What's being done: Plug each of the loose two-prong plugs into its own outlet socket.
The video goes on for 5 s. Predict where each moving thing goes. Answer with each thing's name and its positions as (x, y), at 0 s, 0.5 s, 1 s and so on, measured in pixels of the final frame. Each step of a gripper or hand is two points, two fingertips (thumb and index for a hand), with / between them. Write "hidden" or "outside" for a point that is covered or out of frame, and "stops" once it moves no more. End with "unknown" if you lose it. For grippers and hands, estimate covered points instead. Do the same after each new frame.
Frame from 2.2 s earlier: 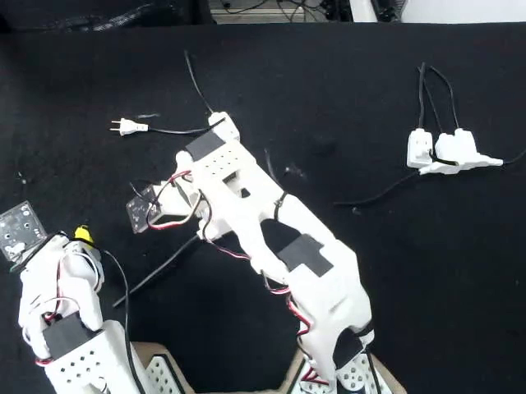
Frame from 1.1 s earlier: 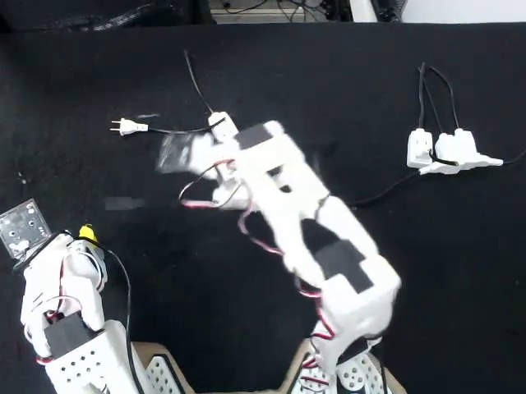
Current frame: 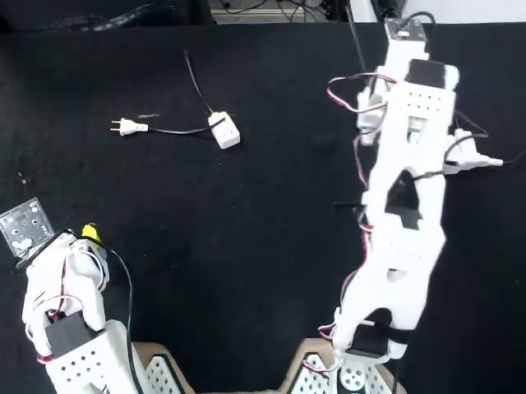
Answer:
white outlet socket with black cord: (369, 130) (364, 127) (379, 138) (388, 151) (391, 153) hidden (393, 153) stops
right gripper: (364, 100)/(376, 99) (362, 102)/(373, 103) (377, 113)/(388, 114) (385, 124)/(399, 126) (380, 118)/(404, 121) (354, 88)/(380, 89) (311, 76)/(336, 73) (290, 92)/(313, 87) (275, 114)/(297, 107) (260, 136)/(280, 127) (259, 169)/(278, 160)

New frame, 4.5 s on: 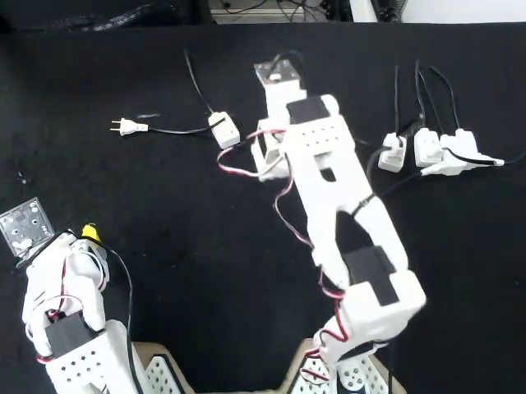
left gripper: (90, 224)/(98, 232) (87, 217)/(94, 225) (84, 209)/(91, 218) (79, 180)/(84, 188) (134, 159)/(132, 168) (156, 118)/(154, 129) (168, 106)/(166, 119) (165, 108)/(162, 122) (151, 119)/(148, 133) (138, 130)/(135, 144) (175, 109)/(170, 123)
right gripper: (260, 136)/(280, 127) (259, 169)/(278, 160) (258, 202)/(275, 193) (251, 201)/(269, 193) (251, 201)/(269, 193) (251, 202)/(269, 194) (251, 202)/(269, 194) (251, 199)/(270, 191) (249, 193)/(272, 185) (248, 188)/(274, 180) (248, 185)/(279, 176)

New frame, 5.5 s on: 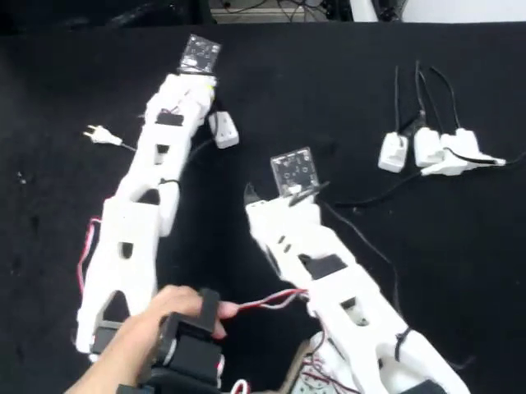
left gripper: (213, 88)/(205, 101) (213, 88)/(205, 101) (202, 96)/(195, 108) (206, 103)/(198, 116) (209, 112)/(201, 125) (198, 126)/(188, 140) (179, 137)/(170, 153) (163, 135)/(155, 153) (170, 132)/(162, 149) (192, 119)/(182, 135) (214, 105)/(203, 121)
right gripper: (248, 182)/(284, 172) (254, 181)/(290, 171) (256, 180)/(292, 171) (256, 180)/(292, 171) (256, 180)/(292, 171) (268, 154)/(309, 145) (288, 110)/(333, 102) (298, 72)/(334, 66) (280, 86)/(306, 77) (301, 108)/(327, 101) (321, 130)/(348, 125)
hand on the left: (224, 334)/(238, 309) (203, 350)/(224, 330) (184, 367)/(208, 342) (189, 381)/(213, 360) (193, 392)/(218, 374) outside outside outside outside outside outside

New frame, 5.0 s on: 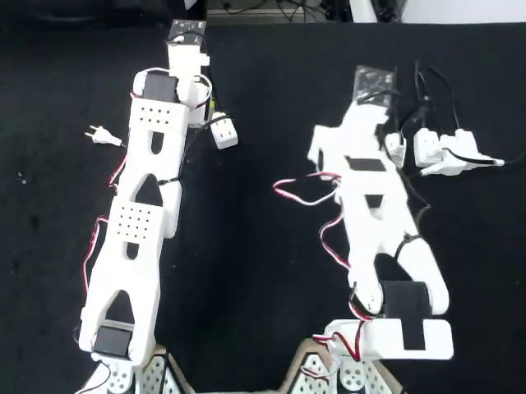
white outlet socket with black cord: (224, 130) (224, 130) (224, 130) (224, 130) (224, 130) (224, 130) (224, 130) (224, 130) (224, 130) (251, 195) (269, 239)
left gripper: (214, 105)/(203, 121) (150, 95)/(143, 118) (117, 133)/(113, 160) (123, 185)/(119, 205) (133, 213)/(129, 233) (134, 217)/(131, 238) stops
right gripper: (321, 130)/(348, 125) (302, 151)/(326, 144) (284, 173)/(307, 164) (283, 174)/(306, 166) (283, 178)/(306, 170) (283, 179)/(306, 171) (283, 185)/(306, 176) (287, 197)/(309, 188) (290, 209)/(311, 200) (291, 213)/(312, 205) (291, 213)/(312, 205)
hand on the left: outside outside outside outside outside outside (20, 219)/(41, 190) (103, 188)/(127, 158) (187, 157)/(212, 125) (166, 113)/(199, 70) outside

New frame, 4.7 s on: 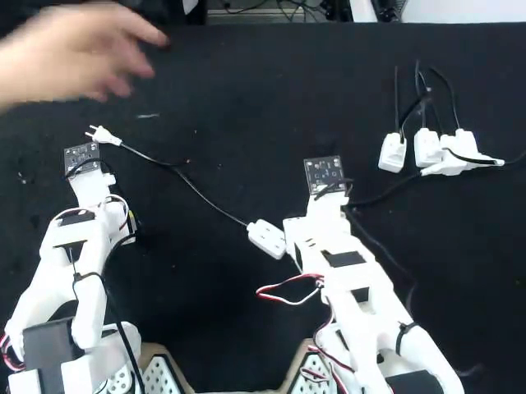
white outlet socket with black cord: (269, 239) (269, 239) (269, 239) (269, 239) (269, 239) (269, 239) (269, 239) (269, 239) (268, 241) (232, 256) (170, 275)
left gripper: (134, 217)/(131, 238) (134, 217)/(131, 238) (134, 217)/(131, 238) (134, 217)/(131, 238) (138, 214)/(134, 235) (159, 202)/(151, 221) (205, 204)/(192, 219) (242, 206)/(227, 221) (257, 211)/(243, 225) (224, 222)/(222, 229) (163, 234)/(173, 235)
right gripper: (291, 213)/(312, 205) (291, 213)/(312, 205) (291, 213)/(312, 205) (291, 213)/(312, 205) (296, 212)/(317, 205) (318, 209)/(338, 203) (322, 215)/(338, 208) stops

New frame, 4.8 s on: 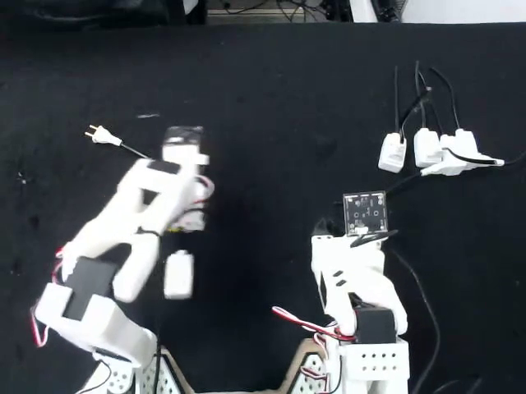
white outlet socket with black cord: (178, 275) (158, 274) (138, 274) (118, 273) (150, 270) (182, 268) (201, 266) (199, 267) (196, 269) (183, 275) (181, 277)
left gripper: (173, 231)/(186, 231) (148, 238)/(154, 241) (123, 245)/(122, 251) (98, 253)/(90, 262) (134, 257)/(126, 268) (170, 260)/(161, 274) (188, 252)/(179, 268) (181, 226)/(171, 243) (169, 210)/(160, 229) (144, 239)/(134, 258) (152, 201)/(144, 219)
right gripper: (322, 218)/(339, 211) (322, 218)/(339, 211) (322, 218)/(339, 211) (322, 218)/(339, 211) (322, 218)/(339, 211) (322, 218)/(339, 211) (322, 218)/(339, 211) (322, 218)/(339, 211) (317, 218)/(333, 211) (292, 220)/(307, 213) (239, 240)/(246, 234)

